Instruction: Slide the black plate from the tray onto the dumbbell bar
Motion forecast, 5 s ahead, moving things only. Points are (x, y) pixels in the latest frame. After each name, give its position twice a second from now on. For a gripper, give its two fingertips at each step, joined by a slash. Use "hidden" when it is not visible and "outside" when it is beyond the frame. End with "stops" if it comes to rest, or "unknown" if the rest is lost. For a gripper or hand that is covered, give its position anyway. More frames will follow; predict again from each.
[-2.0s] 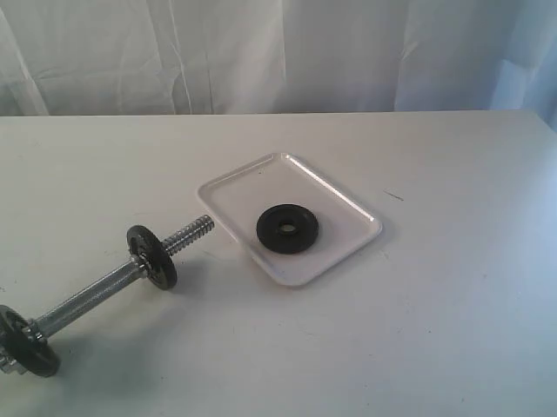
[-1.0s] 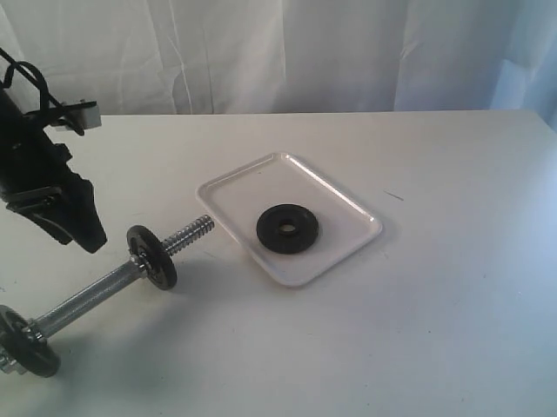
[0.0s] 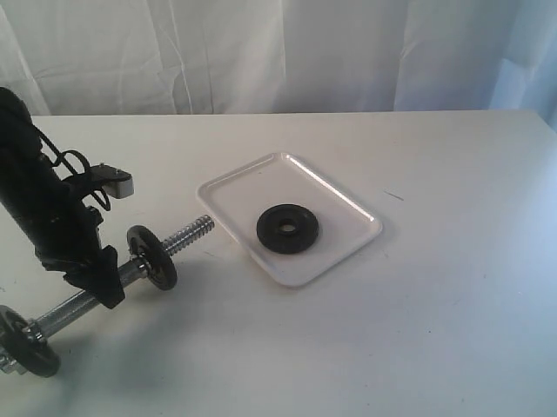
chrome dumbbell bar with plates: (91, 298) (91, 298) (91, 298) (91, 298) (91, 295) (93, 286) (90, 276) (87, 271) (86, 273) (85, 276) (85, 278)
robot's left gripper: (92, 289)/(120, 305) (99, 295)/(129, 309) (99, 295)/(129, 308) (107, 301)/(134, 314) (112, 303)/(128, 310) (118, 275)/(133, 285) (114, 256)/(129, 267) (112, 262)/(126, 273) (111, 265)/(125, 276) stops
robot's right gripper: outside outside outside outside outside outside outside (390, 68)/(458, 68) (334, 97)/(394, 93) (333, 65)/(397, 70) (294, 95)/(356, 83)

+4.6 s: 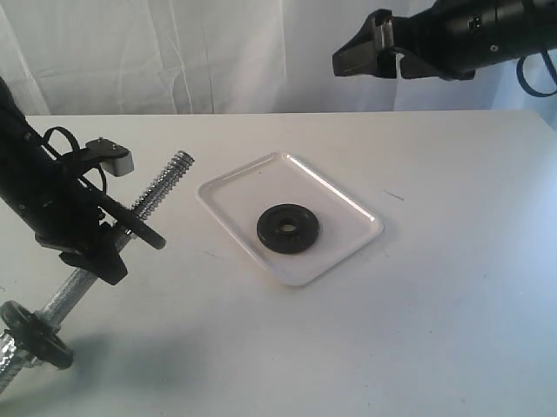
robot's right gripper: (336, 69)/(400, 73) (283, 115)/(342, 93) (262, 203)/(310, 169) (262, 219)/(311, 187) (256, 218)/(308, 190) (255, 224)/(304, 191) (259, 230)/(305, 189) (258, 241)/(302, 201) (260, 252)/(304, 214) (262, 259)/(303, 223) (257, 252)/(304, 221)

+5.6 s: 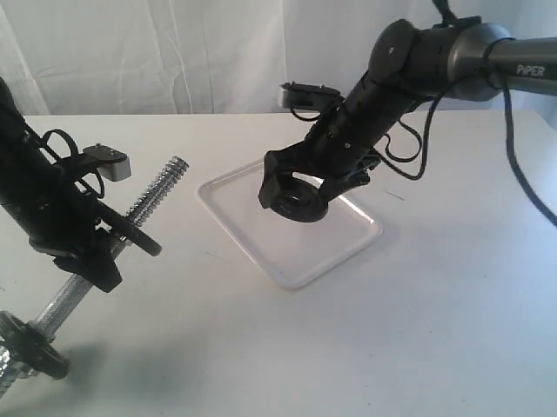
black weight plate: (296, 199) (286, 150) (275, 124) (254, 135) (239, 154) (240, 152) (240, 150) (231, 153) (231, 159) (234, 164) (230, 160)
chrome dumbbell bar with plates: (82, 284) (91, 281) (109, 278) (113, 278) (124, 283) (122, 284) (121, 284) (119, 285) stops
robot's left gripper: (102, 277)/(117, 286) (121, 274)/(134, 283) (136, 270)/(147, 279) (142, 271)/(152, 280) (152, 276)/(162, 287) (150, 277)/(160, 288) (149, 277)/(159, 288) (149, 277)/(159, 288) (146, 280)/(155, 291) stops
robot's right gripper: (261, 202)/(316, 197) (259, 116)/(296, 155) (256, 92)/(288, 138) (223, 103)/(260, 149) (210, 127)/(252, 167) (211, 130)/(253, 169) (207, 117)/(251, 157) (195, 127)/(242, 165) (197, 141)/(246, 173) (198, 141)/(246, 173) (195, 137)/(242, 169)

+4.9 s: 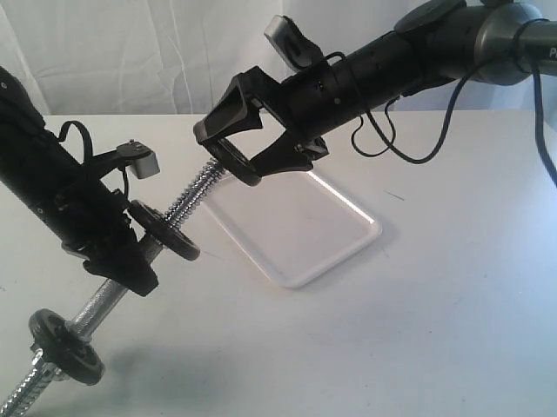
black weight plate: (231, 162) (225, 154) (229, 159) (229, 168) (224, 174) (217, 176) (195, 197) (164, 213) (149, 186) (134, 168) (132, 170)
chrome dumbbell bar with plates: (117, 287) (117, 288) (117, 288) (110, 291) (117, 287) (116, 286) (113, 285) (111, 276) (117, 256) (140, 240) (165, 229)
robot's left gripper: (146, 280)/(155, 291) (146, 279)/(156, 291) (145, 280)/(155, 291) (141, 282)/(150, 294) (145, 279)/(155, 291) (144, 279)/(154, 291) (144, 278)/(153, 290) (132, 266)/(145, 277) (133, 241)/(155, 242) (140, 226)/(164, 215) (160, 224)/(178, 204)
robot's right gripper: (195, 137)/(243, 170) (190, 128)/(237, 163) (192, 135)/(240, 167) (192, 146)/(238, 179) (190, 149)/(235, 182) (177, 160)/(224, 188) (162, 122)/(210, 162) (229, 100)/(232, 101) (295, 140)/(296, 140) (296, 146)/(296, 146) (296, 150)/(296, 150)

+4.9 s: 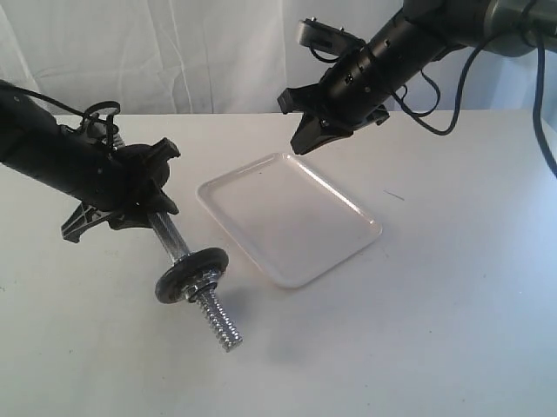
black weight plate: (133, 167) (129, 184) (124, 201) (145, 195) (163, 191) (180, 191) (172, 195) stops
chrome dumbbell bar with plates: (165, 227) (164, 240) (163, 254) (178, 246) (196, 237) (217, 229) (210, 233) stops
robot's left gripper: (160, 220)/(179, 201) (155, 240)/(173, 219) (155, 253)/(173, 232) (152, 262)/(178, 234) (156, 252)/(194, 202) (166, 236)/(169, 233) (105, 158)/(109, 157) (112, 245)/(116, 244) (81, 144)/(84, 144) (11, 163)/(15, 164) outside
robot's right gripper: (296, 149)/(296, 149) (297, 151)/(297, 151) (297, 153)/(297, 153) (297, 154)/(297, 154) (297, 155)/(297, 155) (309, 135)/(309, 135) (352, 74)/(352, 74) (353, 104)/(353, 104) (363, 118)/(363, 118) (433, 173)/(433, 173) (457, 221)/(457, 221)

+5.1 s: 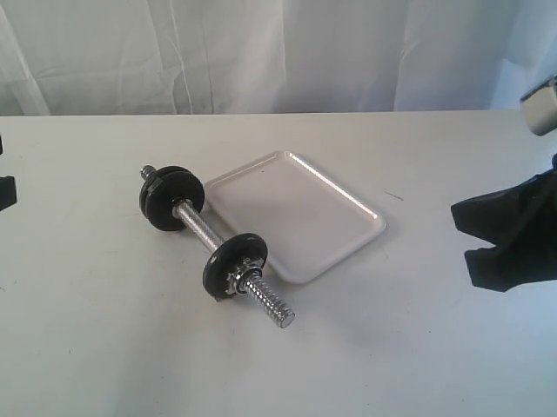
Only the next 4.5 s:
robot's right gripper: (457, 220)/(457, 220) (507, 260)/(507, 260) outside (547, 383)/(547, 383) (541, 362)/(541, 361) outside stops

